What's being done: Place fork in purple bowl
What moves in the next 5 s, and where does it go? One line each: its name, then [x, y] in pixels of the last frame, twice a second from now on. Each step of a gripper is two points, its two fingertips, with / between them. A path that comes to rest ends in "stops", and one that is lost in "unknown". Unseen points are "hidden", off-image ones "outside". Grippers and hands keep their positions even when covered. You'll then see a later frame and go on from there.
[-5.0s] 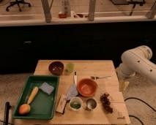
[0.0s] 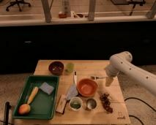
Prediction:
robot's right gripper: [107, 86]/[105, 71] [106, 84]/[105, 70] [106, 84]/[105, 71] [107, 85]/[105, 72] [106, 85]/[105, 72] [107, 85]/[106, 73] [108, 86]/[107, 73] [106, 86]/[104, 74] [104, 85]/[102, 74] [102, 81]/[101, 77] [102, 79]/[102, 78]

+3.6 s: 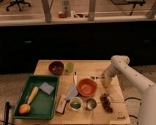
metal fork: [101, 78] [101, 78] [101, 78] [101, 78] [101, 78] [99, 77] [98, 75] [96, 73] [95, 72] [93, 70] [91, 69]
robot's right gripper: [106, 86]/[104, 74] [104, 84]/[101, 75] [102, 80]/[101, 77] [102, 79]/[101, 78] [102, 80]/[101, 79] [103, 79]/[102, 78] [103, 77]/[103, 76] [104, 74]/[104, 74] [102, 72]/[102, 71] [100, 71]/[100, 70] [97, 70]/[97, 69]

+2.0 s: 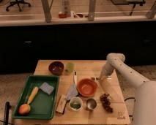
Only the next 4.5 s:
metal fork: [101, 78] [99, 77] [98, 75] [96, 73] [95, 72] [93, 70] [91, 69] [90, 67] [88, 65] [87, 64]
robot's right gripper: [102, 80]/[101, 79] [103, 79]/[102, 78] [103, 77]/[103, 76] [104, 74]/[104, 74] [102, 72]/[102, 71] [100, 71]/[100, 70] [97, 70]/[97, 69] [93, 68]/[93, 67] [89, 66]/[89, 65] [86, 64]/[85, 63]

